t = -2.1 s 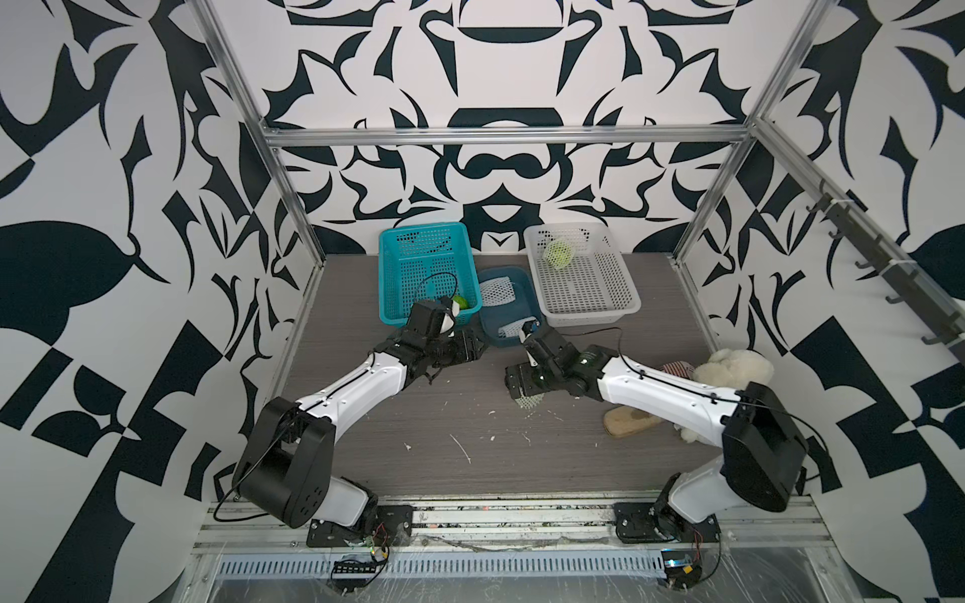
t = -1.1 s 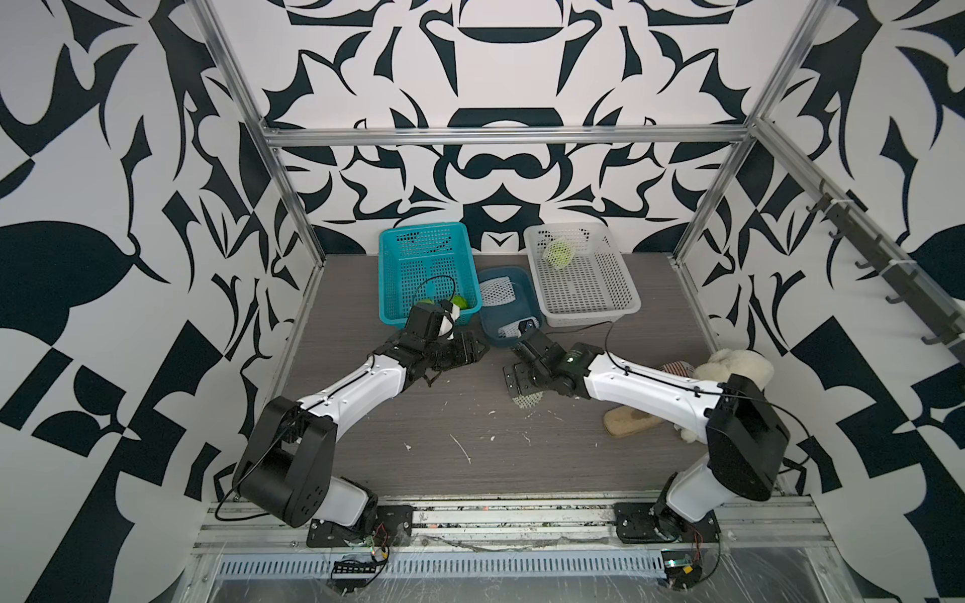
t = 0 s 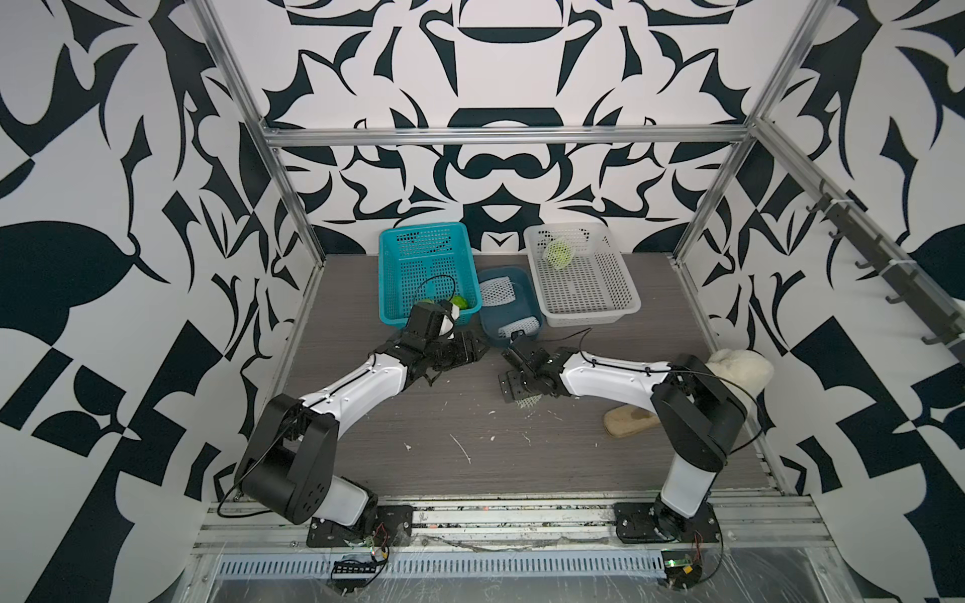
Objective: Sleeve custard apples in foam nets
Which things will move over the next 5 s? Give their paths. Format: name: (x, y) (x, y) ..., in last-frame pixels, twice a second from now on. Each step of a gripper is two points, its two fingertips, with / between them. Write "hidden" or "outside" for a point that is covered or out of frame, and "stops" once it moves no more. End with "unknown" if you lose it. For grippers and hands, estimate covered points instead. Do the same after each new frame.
custard apple in foam net: (526, 389) (526, 389) (526, 389) (526, 389) (526, 389) (526, 388) (527, 372) (528, 347) (529, 322) (526, 283) (522, 241)
left gripper: (488, 351)/(484, 339) (488, 351)/(484, 339) (488, 351)/(484, 339) (488, 350)/(484, 338) (488, 350)/(484, 338) (488, 350)/(484, 338) (486, 346)/(481, 333) (481, 339)/(475, 326) (476, 333)/(470, 319) (471, 334)/(465, 320) (466, 338)/(459, 323)
right gripper: (505, 401)/(499, 378) (511, 398)/(505, 375) (508, 400)/(502, 377) (509, 398)/(503, 375) (511, 399)/(505, 375) (511, 398)/(506, 374) (514, 380)/(510, 359) (519, 353)/(516, 336) (524, 326)/(522, 314) (524, 286)/(522, 275) (523, 242)/(521, 231)

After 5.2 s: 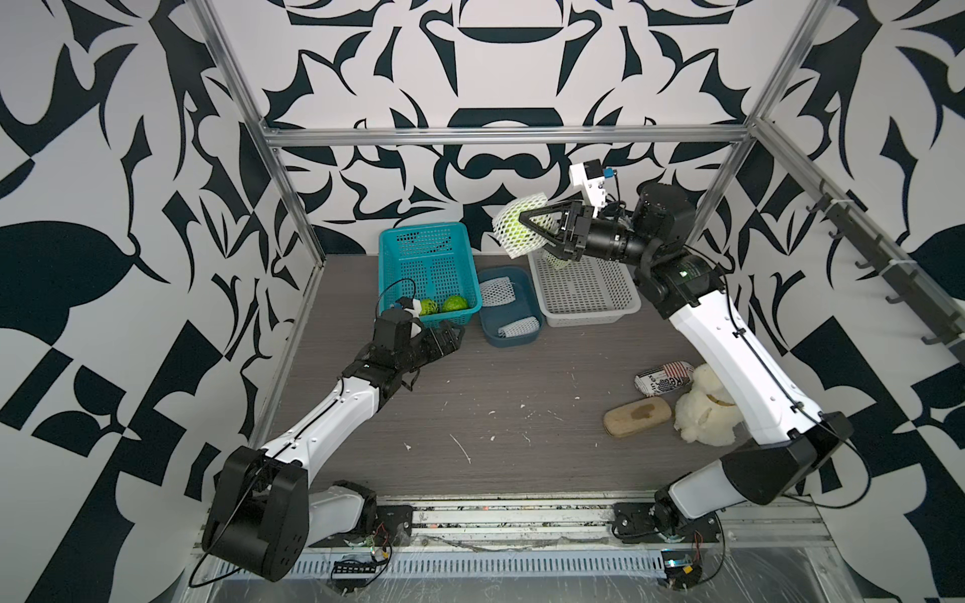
custard apple in foam net: (520, 225) (527, 230) (527, 235) (543, 242) (563, 249) (575, 256) (580, 263) (582, 267) stops
left gripper: (464, 339)/(457, 324) (466, 338)/(458, 323) (466, 335)/(458, 320) (458, 329)/(450, 313) (449, 321)/(440, 305) (443, 314)/(434, 299) (439, 308)/(431, 294) (437, 305)/(430, 291) (436, 303)/(428, 289) (439, 262)/(431, 246) (440, 265)/(434, 247)
right gripper: (523, 225)/(520, 214) (530, 230)/(527, 219) (530, 234)/(527, 224) (546, 242)/(542, 230) (566, 250)/(561, 237) (574, 258)/(571, 243) (572, 265)/(575, 247) (567, 267)/(573, 249) (570, 271)/(576, 252) (576, 258)/(582, 237) (574, 270)/(581, 247)

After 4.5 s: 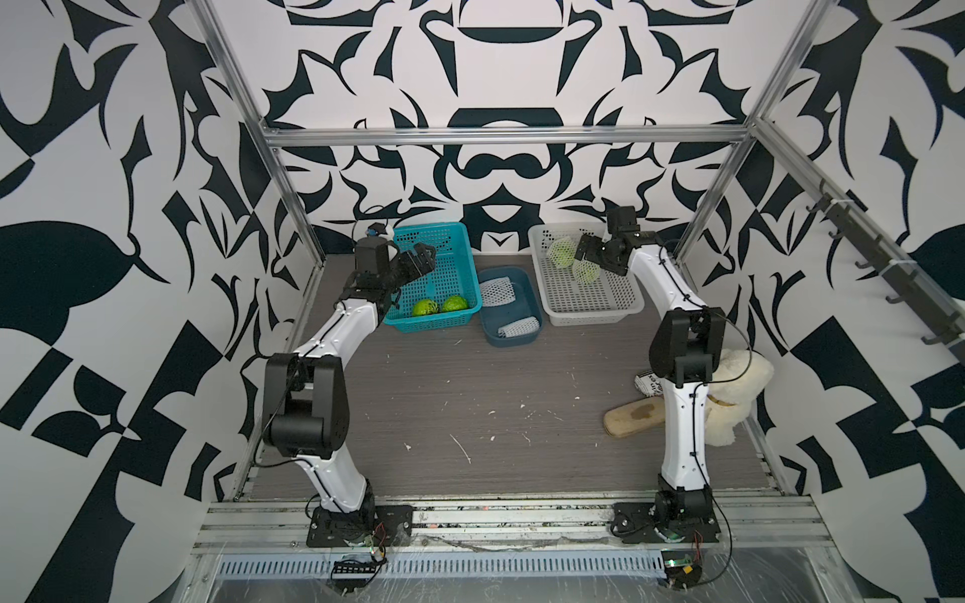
green custard apple: (425, 309) (425, 309) (425, 309) (425, 309) (424, 299) (445, 304) (492, 347) (512, 381) stops
left gripper: (439, 262)/(431, 246) (440, 265)/(434, 247) (440, 284)/(435, 265) (439, 302)/(436, 282) (438, 297)/(434, 278) (459, 305)/(454, 285) (506, 355)/(506, 335) (527, 394)/(532, 373) (511, 389)/(515, 367) (485, 365)/(485, 345) (459, 342)/(455, 322)
right gripper: (576, 258)/(582, 237) (574, 270)/(581, 247) (576, 275)/(582, 252) (578, 281)/(583, 257) (582, 286)/(586, 262) (586, 302)/(591, 278) (581, 315)/(585, 291) (579, 319)/(582, 294) (563, 319)/(564, 295) (535, 317)/(531, 294) (506, 314)/(498, 293)

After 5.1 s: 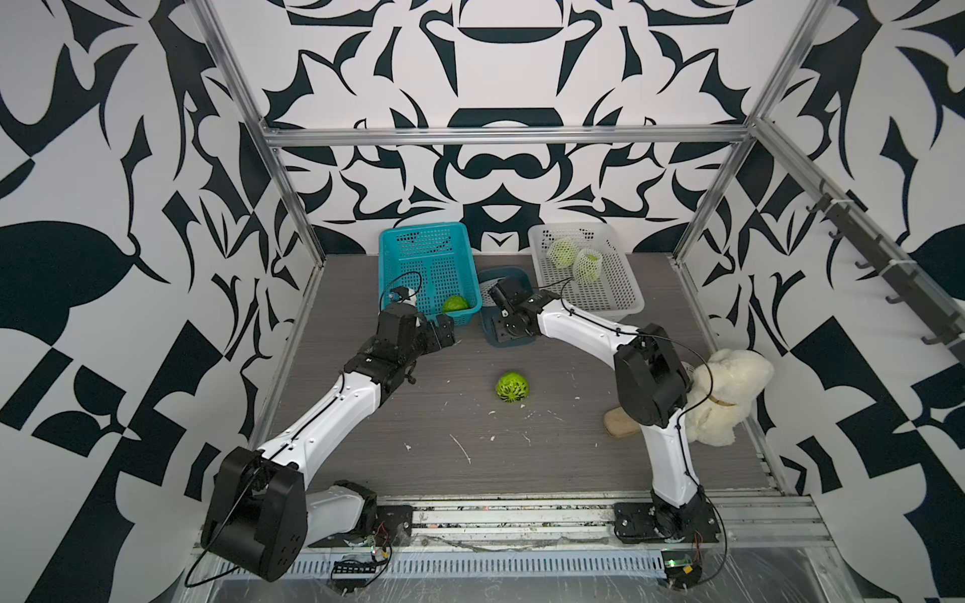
white foam net: (516, 327) (513, 323) (509, 307) (506, 309) (504, 317) (501, 324) (507, 327) (515, 329) stops
left gripper: (454, 338)/(449, 318) (456, 338)/(452, 318) (483, 334)/(481, 322) (490, 331)/(489, 321) (491, 329)/(489, 319) (491, 326)/(490, 317) (497, 326)/(495, 317) (504, 326)/(502, 318) stops
right gripper: (501, 314)/(492, 292) (499, 307)/(493, 290) (512, 311)/(509, 294) (515, 315)/(513, 299) (515, 319)/(513, 305) (514, 323)/(513, 310) (524, 320)/(522, 308) (536, 315)/(535, 304) stops

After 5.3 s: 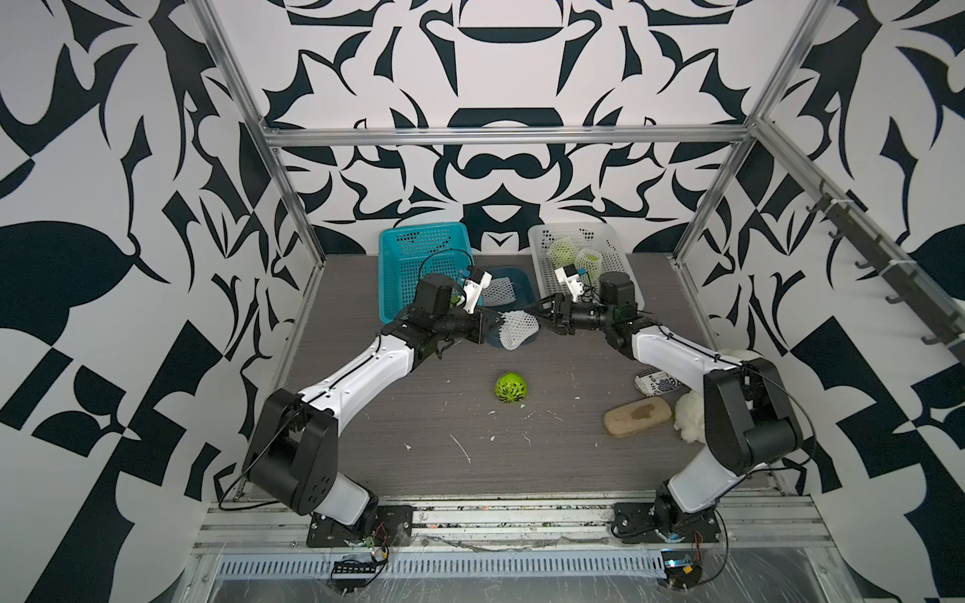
white foam net: (517, 329) (512, 325) (510, 325) (519, 331) (523, 352) (520, 377) (512, 378) (506, 379) (513, 383) (516, 379) (520, 378)
left gripper: (505, 323)/(504, 317) (499, 323)/(497, 312) (497, 323)/(495, 311) (473, 331)/(471, 320) (457, 338)/(454, 328) stops
right gripper: (534, 315)/(534, 309) (528, 314)/(528, 309) (526, 316)/(526, 312) (533, 324)/(533, 319) (534, 347)/(532, 341) (528, 374)/(523, 366) (513, 372)/(509, 365) (504, 372)/(499, 364) (511, 375)/(505, 368) (517, 372)/(510, 366) (522, 372)/(516, 366)

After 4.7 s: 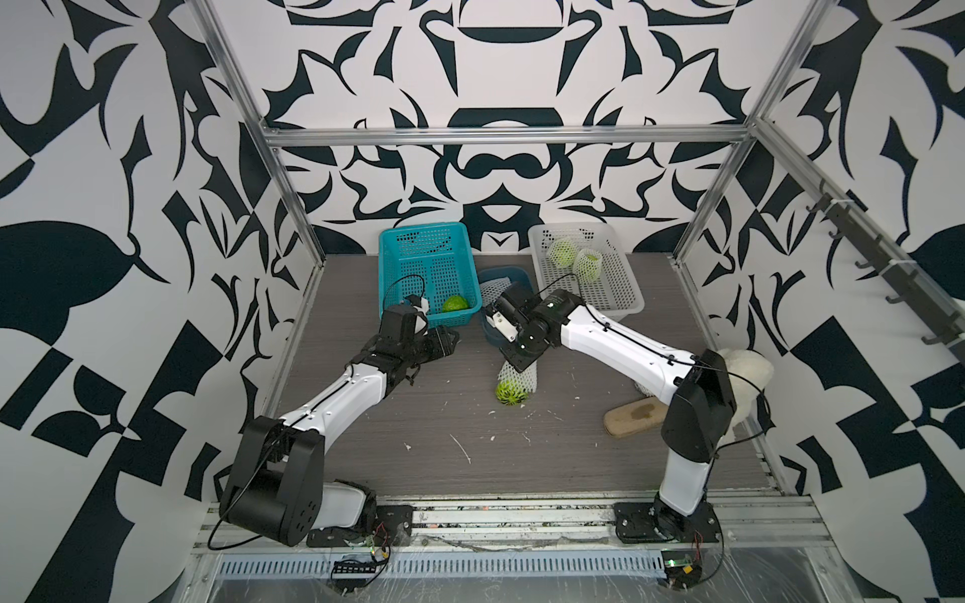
green custard apple: (513, 390) (514, 392) (502, 403) (522, 424) (543, 443) (551, 447) (559, 451) (565, 453) (568, 454) (556, 434) (541, 392)
white foam net: (517, 377) (522, 378) (502, 396) (495, 391) (517, 373) (549, 372) (581, 370) (598, 367) (605, 363) (605, 363) (593, 365)
left gripper: (460, 341)/(457, 330) (460, 341)/(457, 330) (461, 341)/(458, 330) (463, 343)/(460, 331) (477, 362)/(476, 348) (504, 403)/(510, 386) (532, 443)/(543, 424) (551, 461)/(565, 441) (564, 464)/(581, 445) (556, 460)/(571, 439) (540, 419)/(555, 390)
right gripper: (519, 371)/(513, 365) (525, 372)/(519, 366) (508, 386)/(502, 380) (505, 380)/(501, 374) (525, 366)/(521, 359) (553, 365)/(550, 357) (580, 364)/(578, 354) (598, 363)/(596, 353) stops

